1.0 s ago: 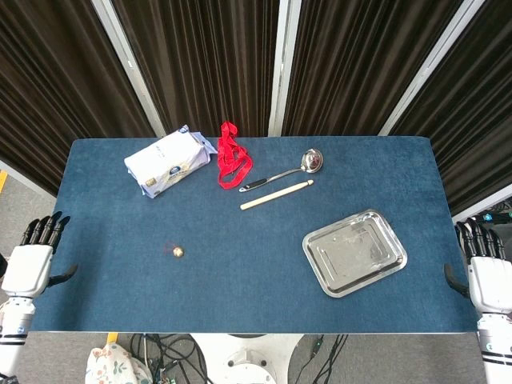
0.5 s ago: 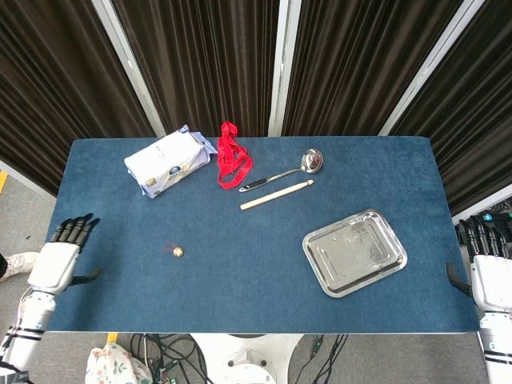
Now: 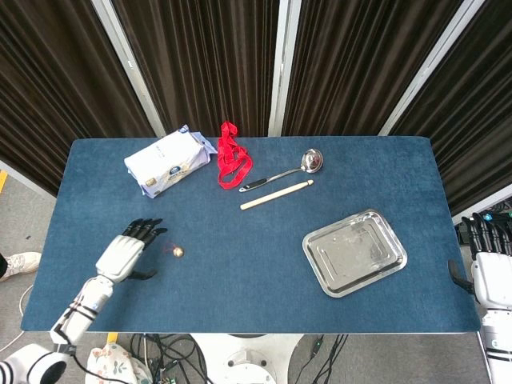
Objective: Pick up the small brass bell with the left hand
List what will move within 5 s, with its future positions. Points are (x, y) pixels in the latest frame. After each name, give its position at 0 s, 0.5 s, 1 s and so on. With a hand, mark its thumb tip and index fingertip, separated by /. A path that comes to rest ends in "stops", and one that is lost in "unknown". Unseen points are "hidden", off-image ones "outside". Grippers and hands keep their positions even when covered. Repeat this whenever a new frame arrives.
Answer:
small brass bell: (178, 252) (178, 252) (178, 252) (178, 252) (178, 252) (178, 252) (177, 250) (176, 245) (167, 239) (164, 239) (168, 246)
left robot hand: (156, 272)/(167, 230) (170, 268)/(178, 236) (176, 263)/(181, 244) (176, 258)/(179, 248) (176, 255)/(178, 248) (176, 254)/(178, 249) (175, 251)/(177, 247) (174, 246)/(175, 241) (165, 240)/(166, 236) (162, 240)/(163, 236) (166, 247)/(167, 242)

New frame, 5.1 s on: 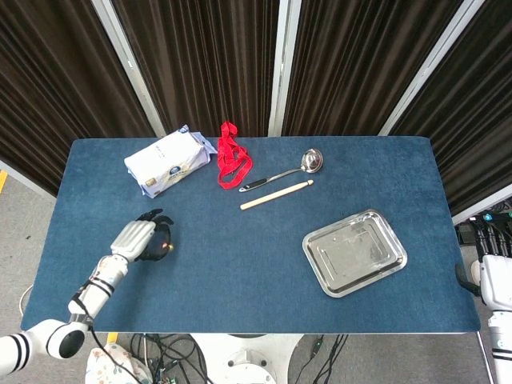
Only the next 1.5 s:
small brass bell: (169, 247) (161, 243) stops
left robot hand: (167, 249)/(168, 244) (160, 245)/(160, 240) (159, 249)/(164, 238) (160, 251)/(169, 231)

